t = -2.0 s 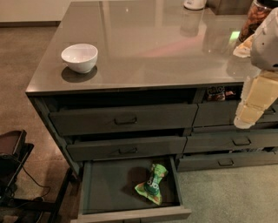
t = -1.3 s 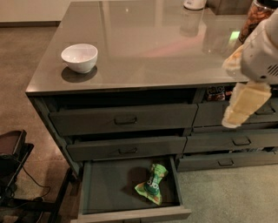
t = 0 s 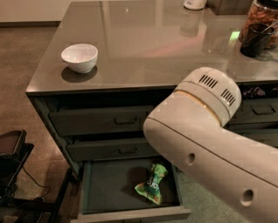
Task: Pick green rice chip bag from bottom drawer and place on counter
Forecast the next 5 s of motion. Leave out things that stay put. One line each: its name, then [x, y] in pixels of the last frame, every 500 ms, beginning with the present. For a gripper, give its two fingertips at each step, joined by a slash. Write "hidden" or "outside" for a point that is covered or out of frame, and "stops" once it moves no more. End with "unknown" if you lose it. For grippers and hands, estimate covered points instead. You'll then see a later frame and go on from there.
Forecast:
robot gripper: [179, 121]/[186, 132] [178, 121]/[185, 132] [175, 122]/[182, 133] [170, 125]/[176, 135] [167, 130]/[172, 139] [166, 138]/[170, 146] [165, 149]/[169, 155] [168, 153]/[171, 159] [171, 156]/[174, 161] [174, 159]/[177, 163] [174, 161]/[176, 166]

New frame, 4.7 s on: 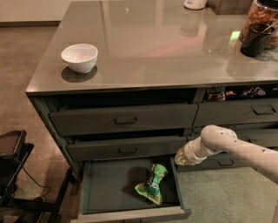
robot gripper: [175, 159]/[178, 164] [173, 162]/[175, 166] [170, 164]/[173, 169] [168, 167]/[171, 172] [167, 172]/[169, 176] [164, 175]/[167, 178] [161, 176]/[164, 180] [159, 178]/[162, 183] [157, 180]/[161, 185] [153, 181]/[160, 188] [148, 181]/[162, 191]

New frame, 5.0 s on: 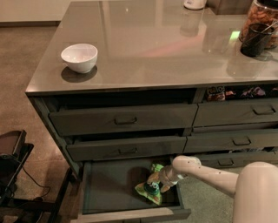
green rice chip bag: [152, 185] [152, 185] [152, 185] [152, 185] [150, 184] [149, 184] [151, 185] [154, 187] [156, 185] [156, 183] [158, 179]
robot gripper: [148, 181]/[162, 191] [146, 178]/[164, 191] [145, 175]/[166, 191] [144, 174]/[165, 190] [145, 177]/[158, 188] [146, 179]/[154, 186] [149, 180]/[155, 187] [153, 182]/[157, 192] [154, 181]/[156, 191] [155, 179]/[156, 189] [158, 174]/[158, 185]

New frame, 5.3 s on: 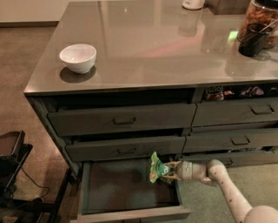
green rice chip bag: [162, 169] [164, 157] [163, 156] [166, 144] [169, 131] [170, 123] [175, 109] [178, 106] [177, 107] [179, 109] [173, 93]
robot gripper: [163, 165]/[163, 176] [166, 151]/[166, 164] [165, 150]/[165, 163] [169, 137]/[169, 151] [173, 124]/[172, 139] [175, 116]/[174, 132] [179, 98]/[175, 115] [180, 91]/[177, 106] [179, 92]/[176, 108] [183, 98]/[180, 112] [176, 82]/[175, 97]

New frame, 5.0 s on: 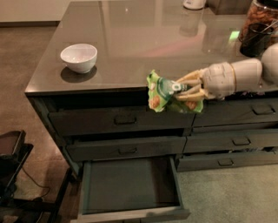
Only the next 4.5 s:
green rice chip bag: [173, 93] [167, 70] [166, 54] [161, 52] [155, 47] [153, 49] [153, 53] [155, 56] stops
robot gripper: [176, 82]/[175, 97] [170, 56]/[169, 73] [169, 40]/[168, 57] [164, 37]/[163, 55] [156, 34]/[156, 49] [153, 36]/[153, 50] [152, 41]/[152, 54] [154, 46]/[155, 59] [154, 46]/[155, 59] [151, 44]/[156, 66]

